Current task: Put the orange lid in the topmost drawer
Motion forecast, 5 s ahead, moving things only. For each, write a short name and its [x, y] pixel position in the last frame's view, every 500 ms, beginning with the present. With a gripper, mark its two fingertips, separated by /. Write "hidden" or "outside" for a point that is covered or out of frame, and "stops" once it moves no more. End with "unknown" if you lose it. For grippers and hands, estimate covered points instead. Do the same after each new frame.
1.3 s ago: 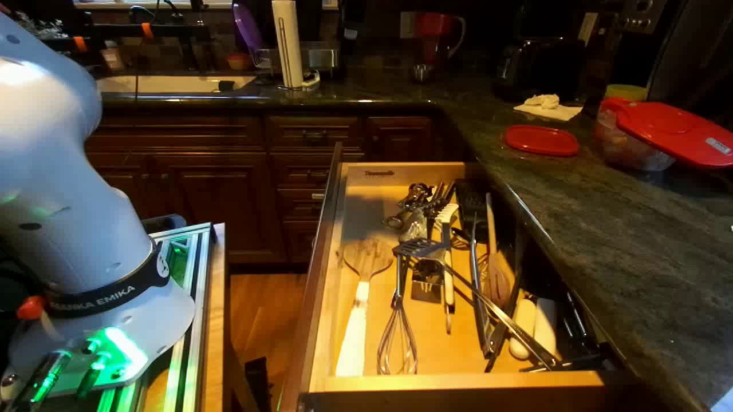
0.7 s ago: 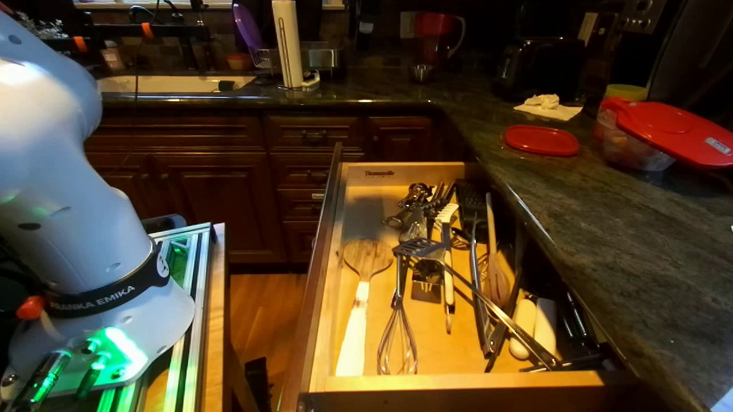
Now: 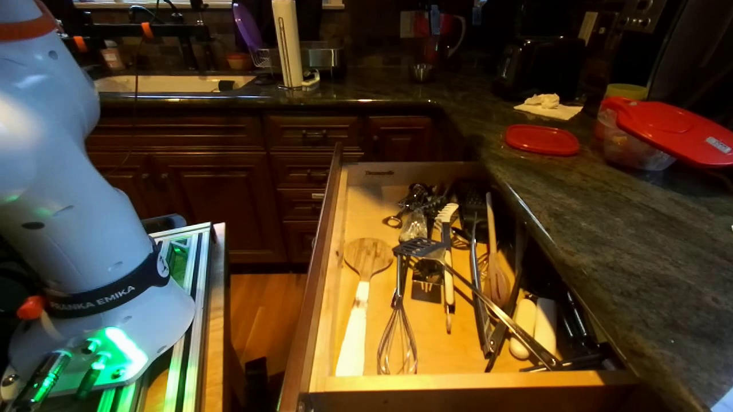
small orange-red plastic lid: [542, 141] [542, 141] [542, 141] [542, 141] [542, 141] [542, 141] [539, 138] [533, 137] [520, 133] [488, 130] [449, 144]
gripper: [476, 26]/[438, 34] [511, 50]/[468, 56] [518, 76]/[477, 78] [518, 85]/[477, 86] [518, 115]/[480, 114] [519, 126]/[482, 125] [506, 137]/[487, 135] [499, 134]/[495, 134] [495, 127]/[492, 127] [458, 114]/[455, 113] [431, 127]/[429, 125]

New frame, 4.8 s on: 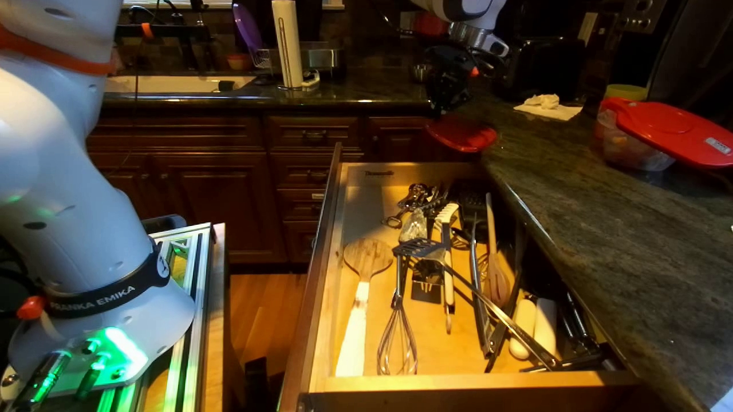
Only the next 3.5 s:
small orange-red plastic lid: [460, 134] [432, 159] [407, 184] [436, 199] [448, 206] [447, 206] [443, 205] [440, 204]
gripper: [437, 120]/[435, 119] [418, 139]/[417, 137] [391, 161]/[390, 159] [423, 175]/[422, 173] [431, 181]/[429, 180] [435, 183]/[433, 181] [436, 184]/[427, 176] [455, 160]/[430, 145]

